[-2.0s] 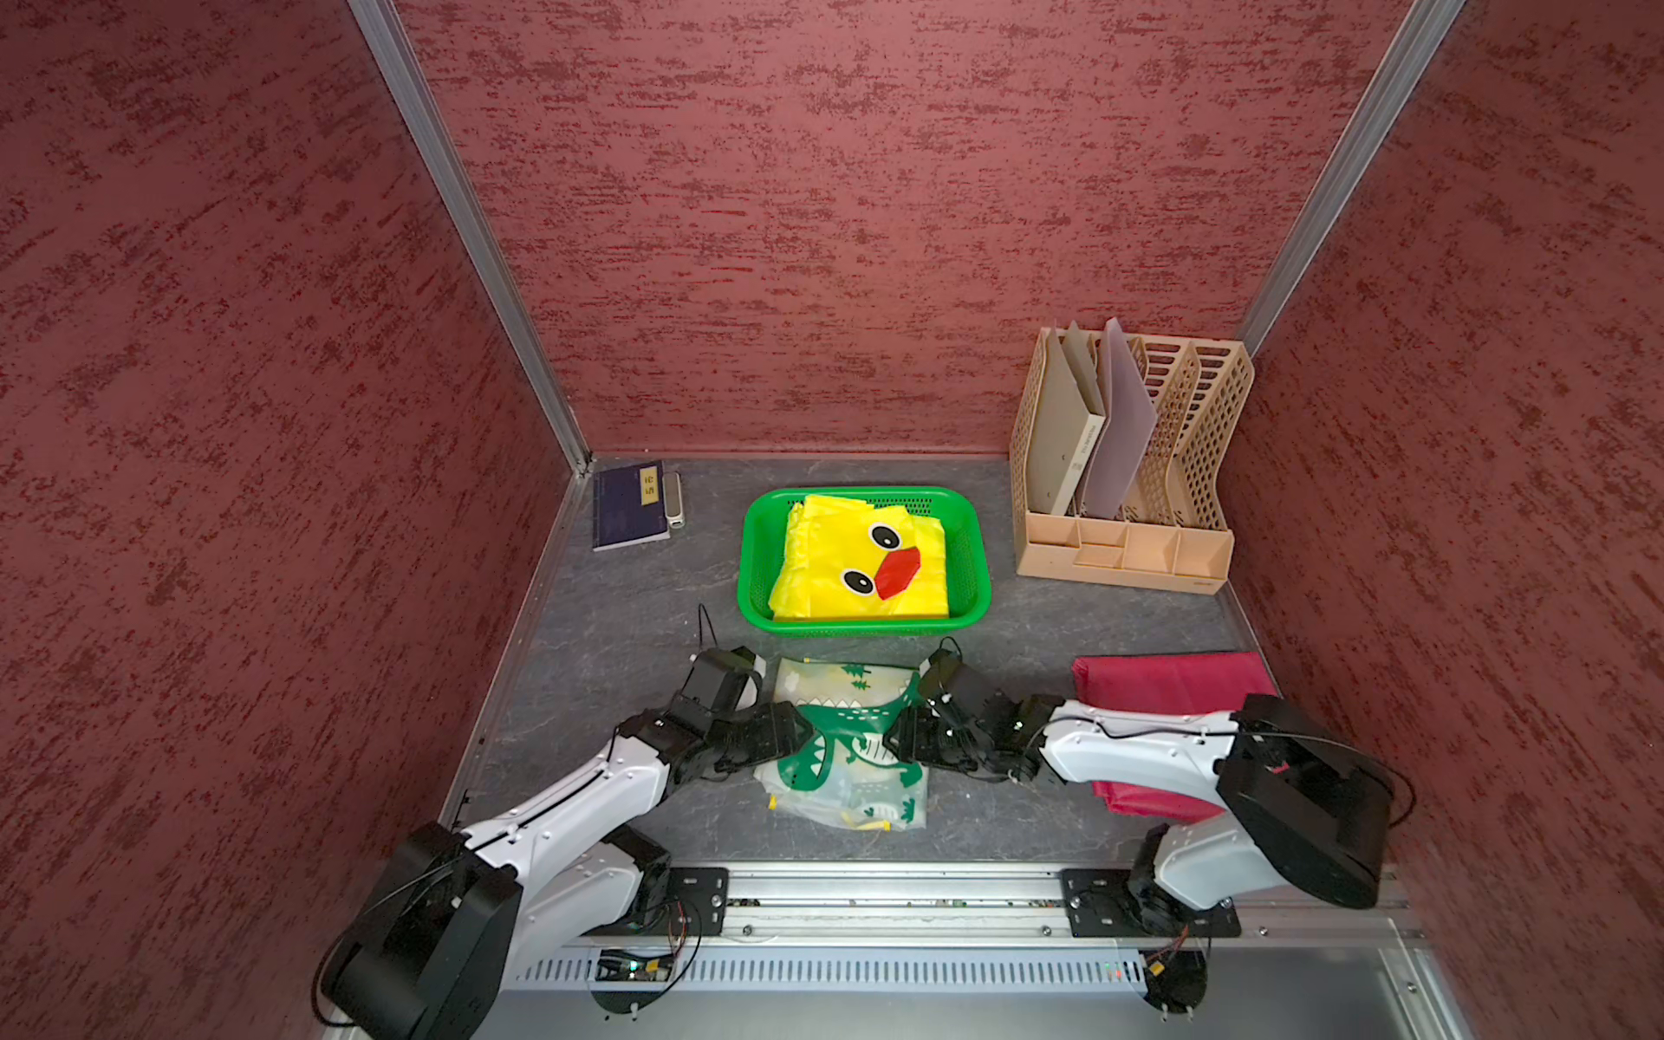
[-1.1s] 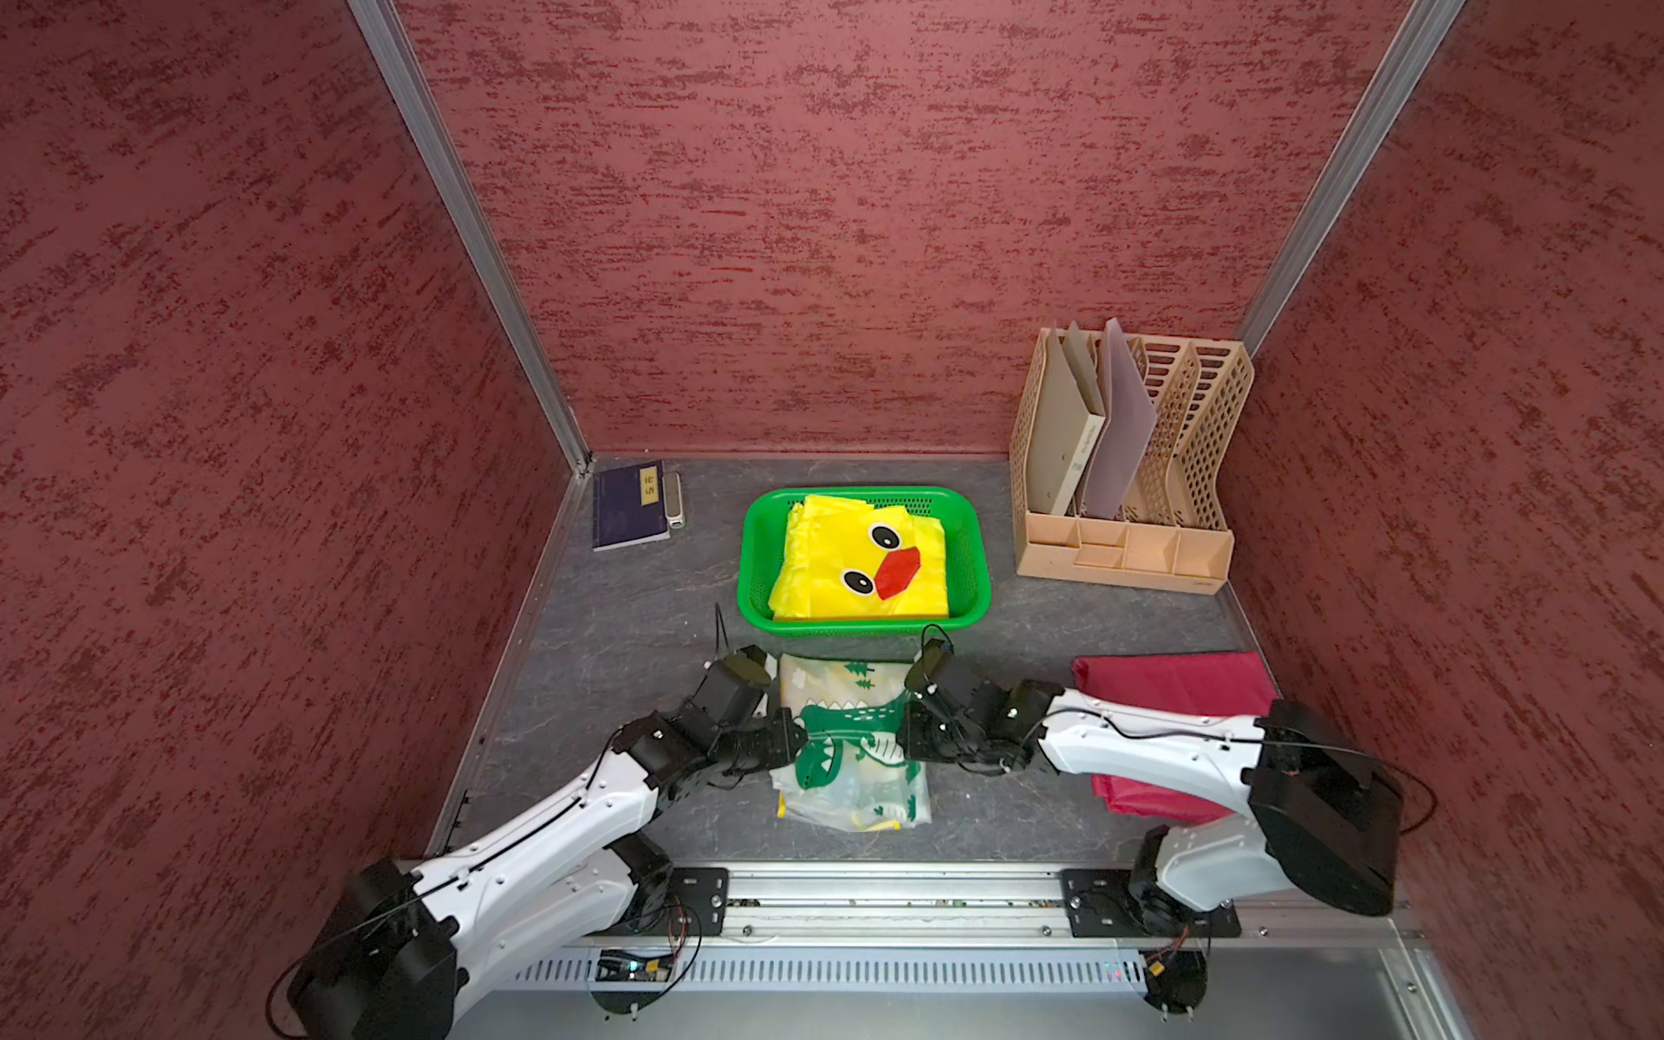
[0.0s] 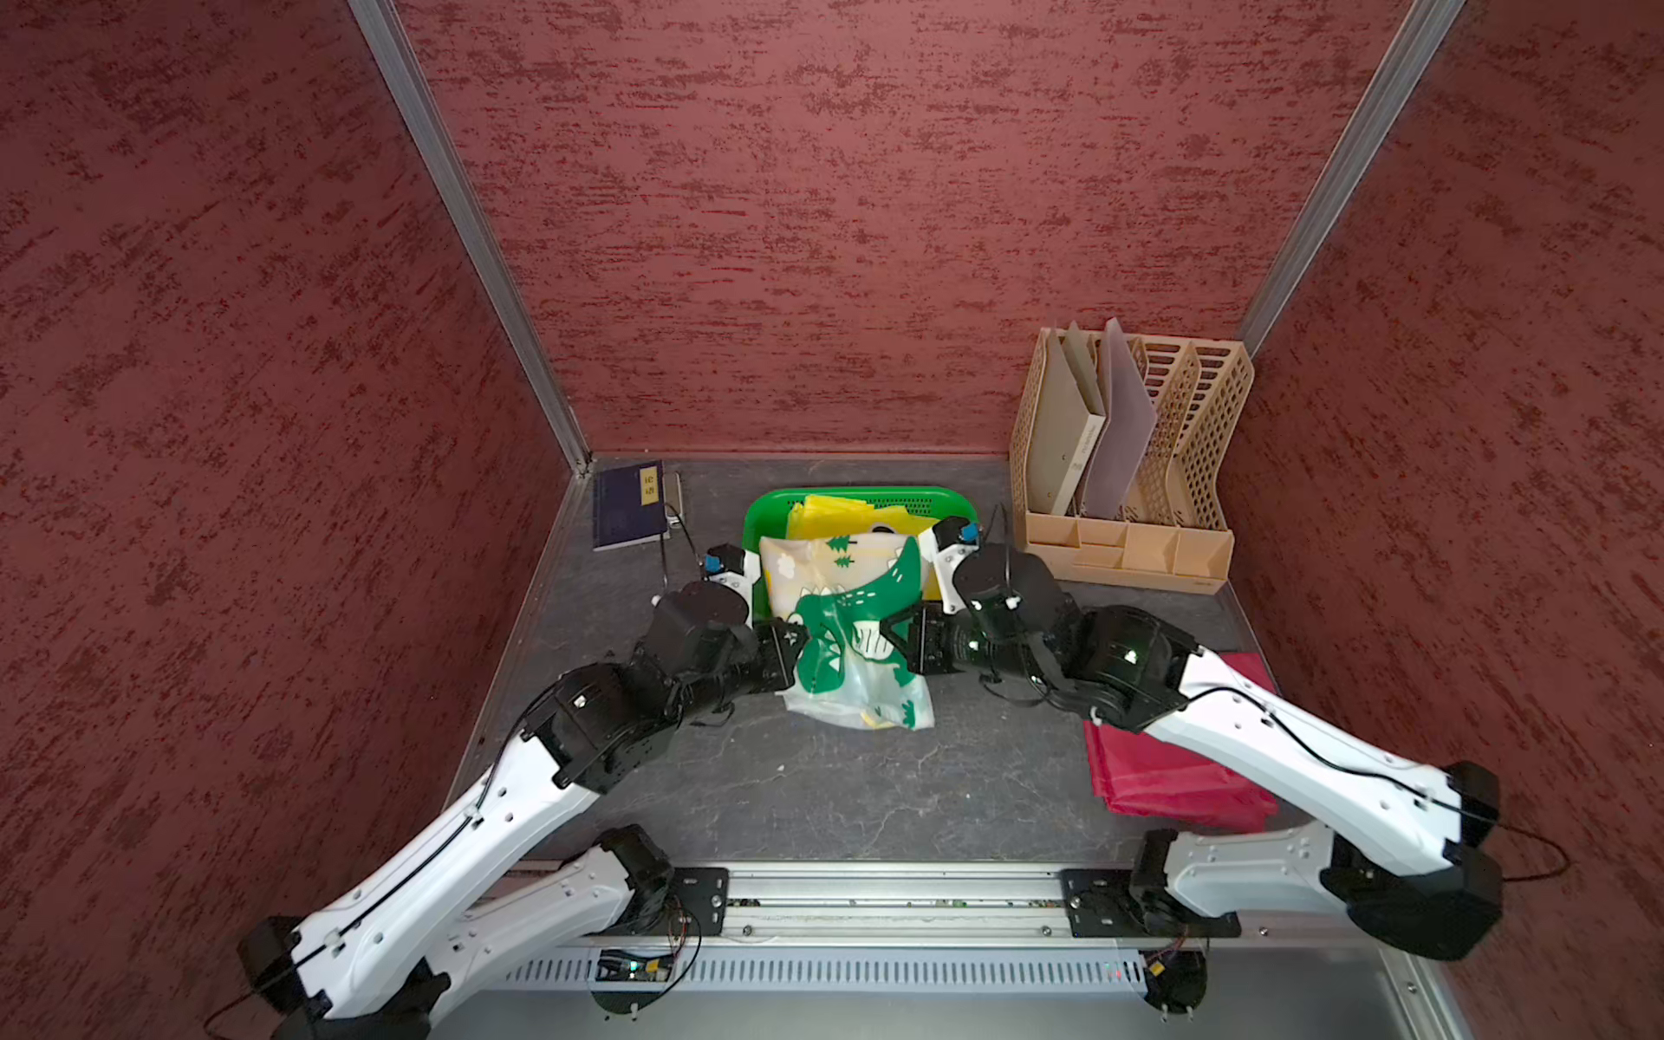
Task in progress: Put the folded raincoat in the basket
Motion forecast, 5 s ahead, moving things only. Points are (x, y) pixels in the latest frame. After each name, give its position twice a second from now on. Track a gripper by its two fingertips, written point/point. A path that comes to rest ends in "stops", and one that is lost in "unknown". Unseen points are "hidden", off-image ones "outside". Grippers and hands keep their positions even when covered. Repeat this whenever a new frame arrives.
green dinosaur raincoat: (848, 627) (843, 582) (841, 558) stops
robot's left gripper: (799, 635)/(806, 634) (789, 537)/(796, 536) (796, 532)/(802, 531) (797, 568)/(819, 562) (776, 540)/(835, 528) (798, 546)/(850, 530) (809, 559)/(861, 542) (750, 595)/(818, 586) (784, 636)/(859, 633) (724, 620)/(796, 611) (754, 635)/(823, 628)
robot's right gripper: (882, 628)/(889, 628) (871, 537)/(877, 538) (877, 535)/(882, 537) (889, 560)/(894, 562) (896, 554)/(927, 560) (895, 515)/(925, 522) (885, 557)/(913, 564) (938, 549)/(968, 559) (962, 574)/(1005, 577) (1054, 665)/(1107, 671) (1085, 693)/(1141, 711)

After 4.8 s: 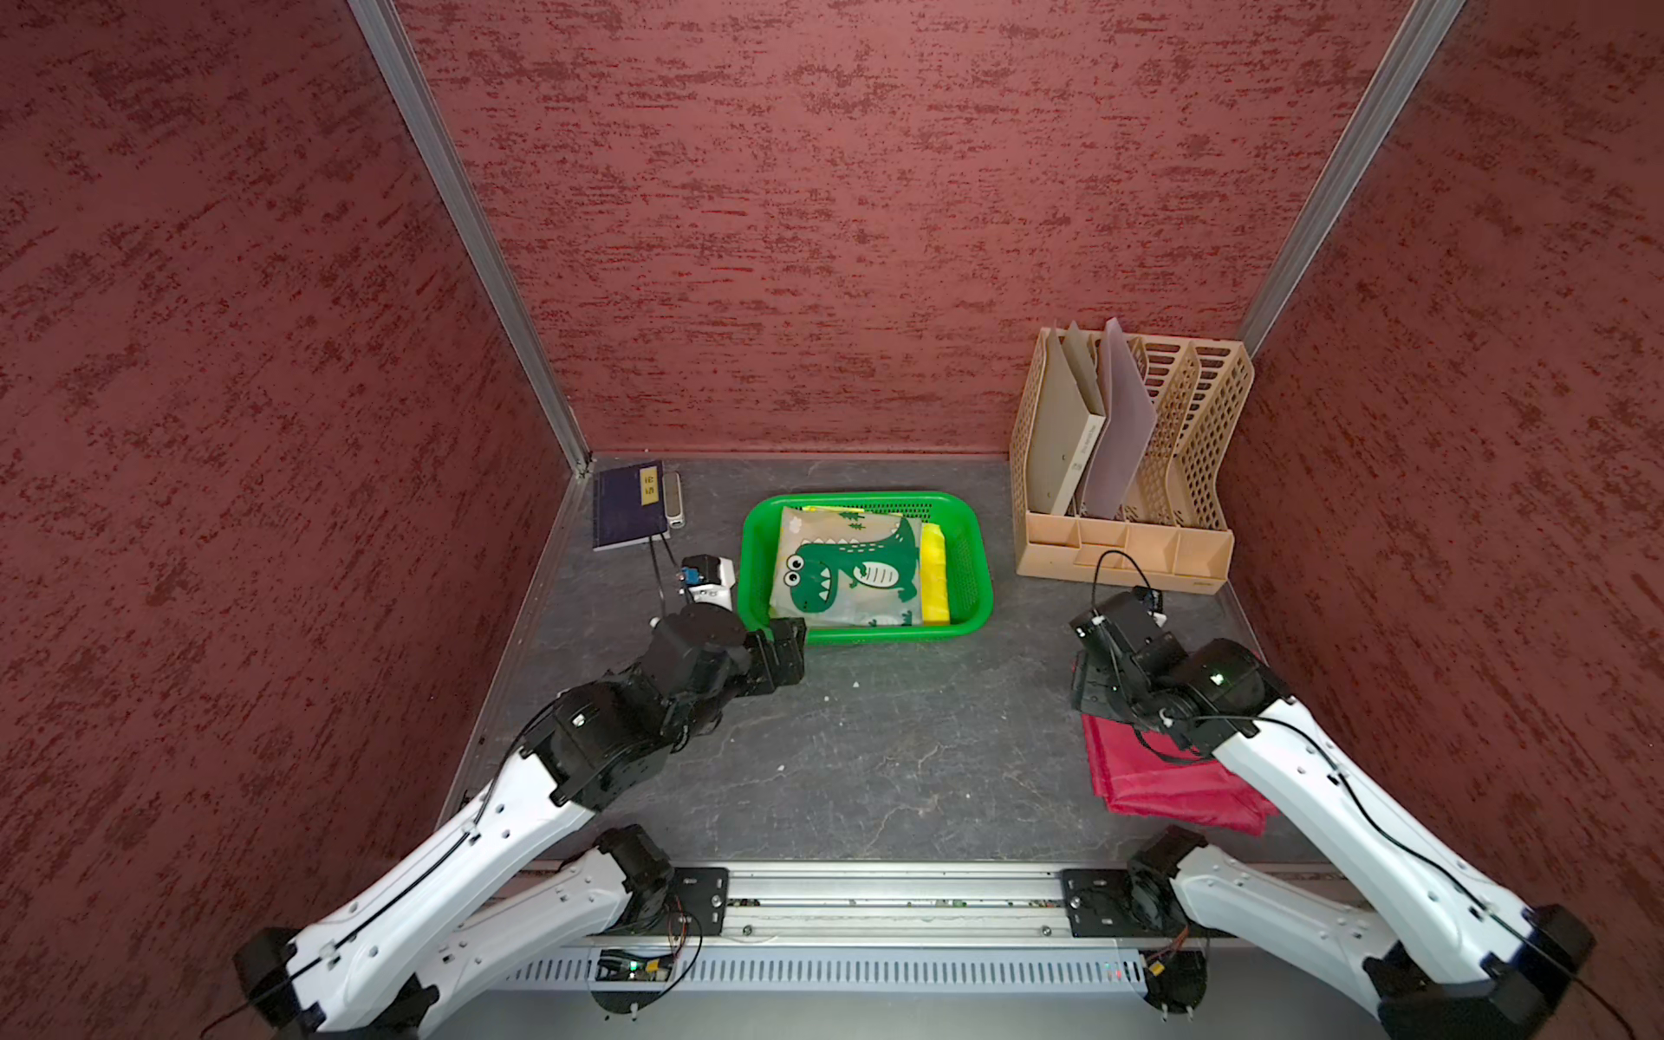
pink folded raincoat: (1188, 736) (1188, 736) (1188, 736) (1160, 736) (1102, 738) (1100, 738) (1056, 731) (939, 738) (923, 736) stops
robot's left gripper: (733, 634)/(803, 625) (763, 633)/(829, 626) (769, 635)/(832, 627) (751, 645)/(811, 632) (760, 649)/(818, 634) (758, 661)/(814, 645) (751, 670)/(808, 653) (743, 685)/(801, 667) (756, 705)/(811, 688) (791, 714)/(845, 702) (793, 734)/(848, 721)
robot's right gripper: (1085, 680)/(1142, 694) (1082, 703)/(1138, 729) (1076, 696)/(1130, 723) (1041, 707)/(1085, 731) (985, 662)/(1030, 680) (1041, 705)/(1066, 713) (990, 722)/(1014, 728) (873, 723)/(898, 731) (916, 671)/(962, 683) (995, 676)/(1046, 687) (977, 705)/(1024, 716)

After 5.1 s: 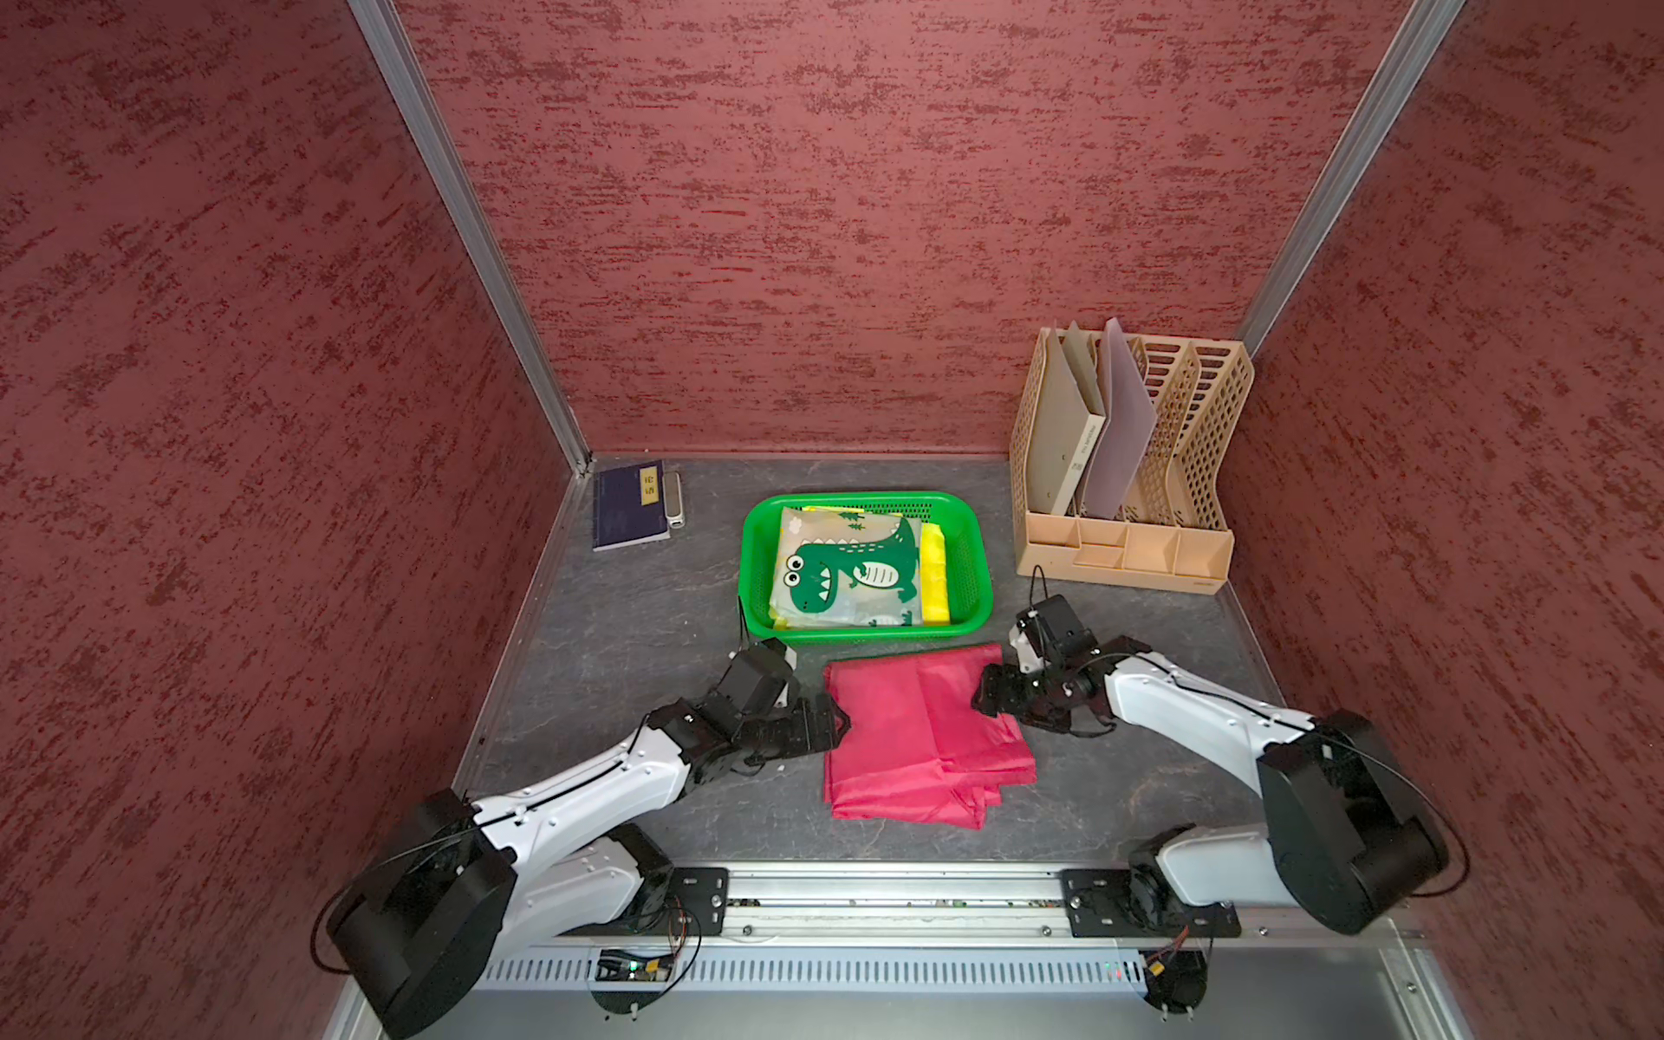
pink folded raincoat: (923, 736) (923, 736) (916, 748) (910, 761) (902, 723) (887, 666) (856, 571) stops
robot's left gripper: (794, 736)/(849, 724) (812, 733)/(865, 723) (832, 734)/(871, 727) (848, 739)/(850, 739) (840, 715)/(842, 715) (813, 643)/(816, 642) (797, 550)/(800, 549) (804, 560)/(812, 556) (773, 539)/(825, 517) (788, 521)/(843, 503) (805, 571)/(854, 548)
robot's right gripper: (973, 704)/(1019, 716) (957, 699)/(1000, 712) (943, 721)/(981, 733) (946, 742)/(962, 747) (949, 722)/(950, 722) (926, 638)/(927, 638) (897, 536)/(898, 536) (893, 544)/(905, 547) (900, 514)/(929, 520) (909, 525)/(940, 530) (889, 584)/(914, 590)

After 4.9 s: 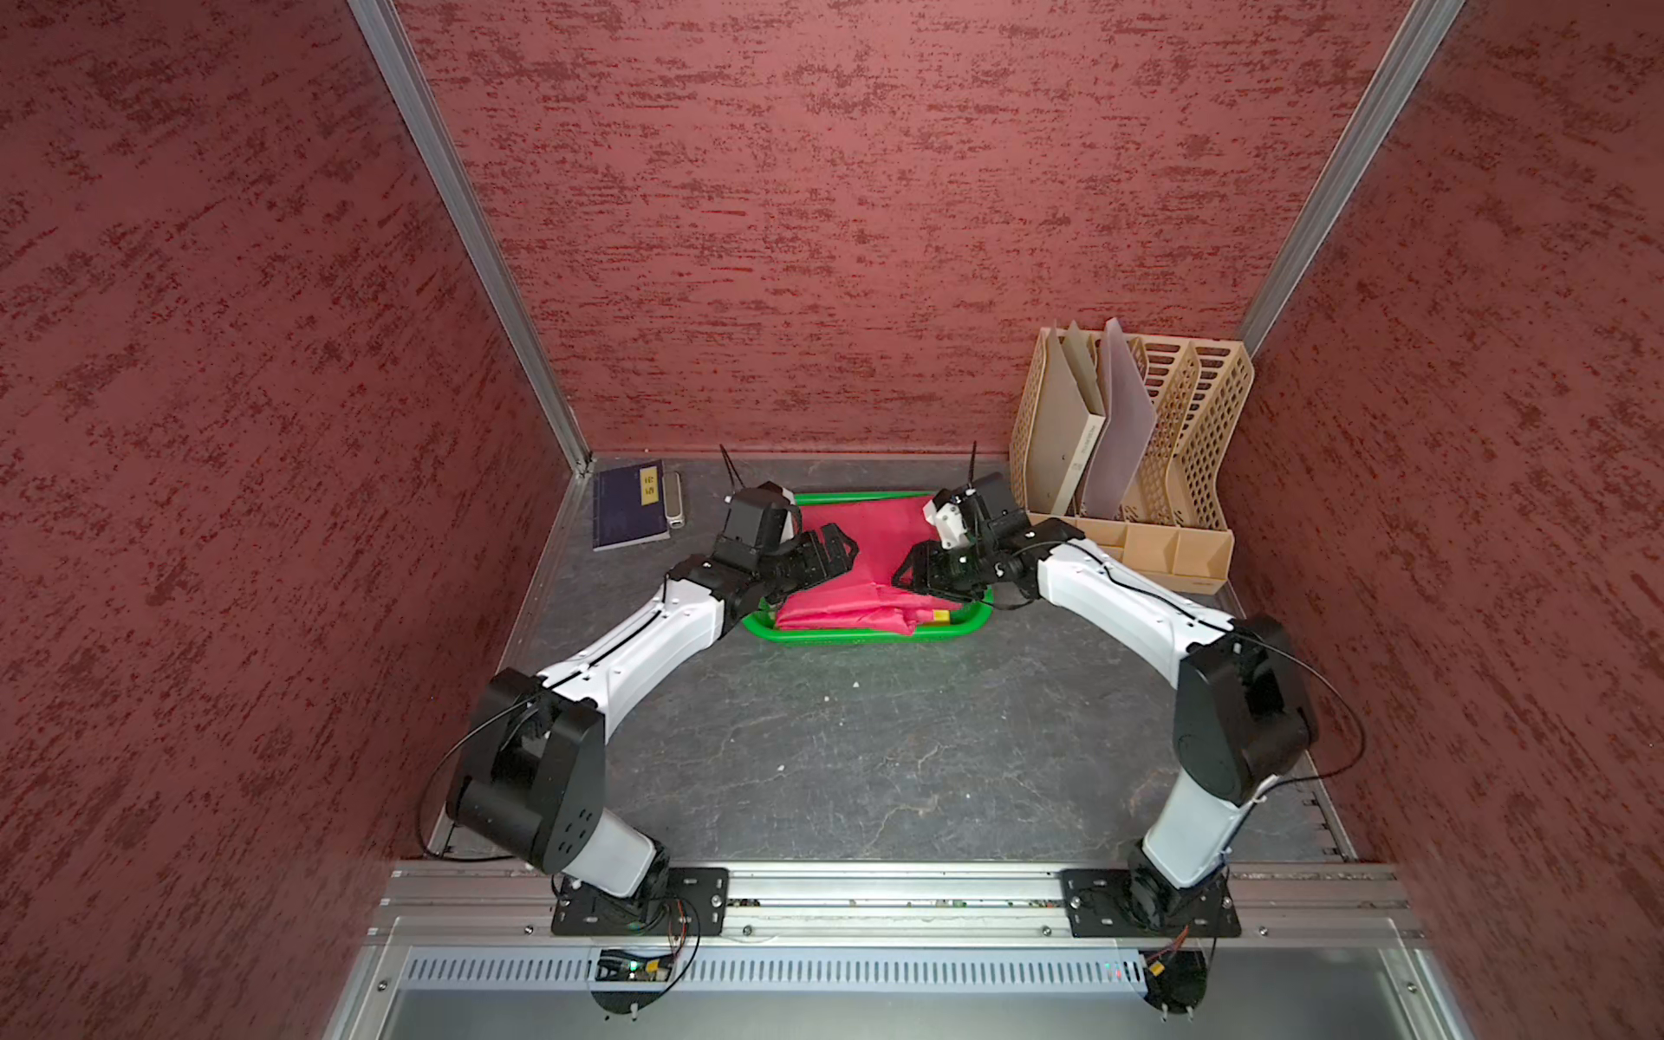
robot's left gripper: (805, 570)/(855, 547) (798, 568)/(845, 543) (774, 530)/(829, 511) (726, 517)/(788, 499) (648, 573)/(717, 561) (632, 616)/(699, 605) (638, 582)/(704, 577) (652, 591)/(714, 589) (648, 576)/(709, 573) stops
robot's right gripper: (894, 581)/(919, 586) (885, 583)/(909, 587) (904, 525)/(956, 523) (932, 518)/(990, 524) (1044, 540)/(1115, 548) (1072, 588)/(1140, 599) (1081, 591)/(1147, 603) (1070, 579)/(1134, 586) stops

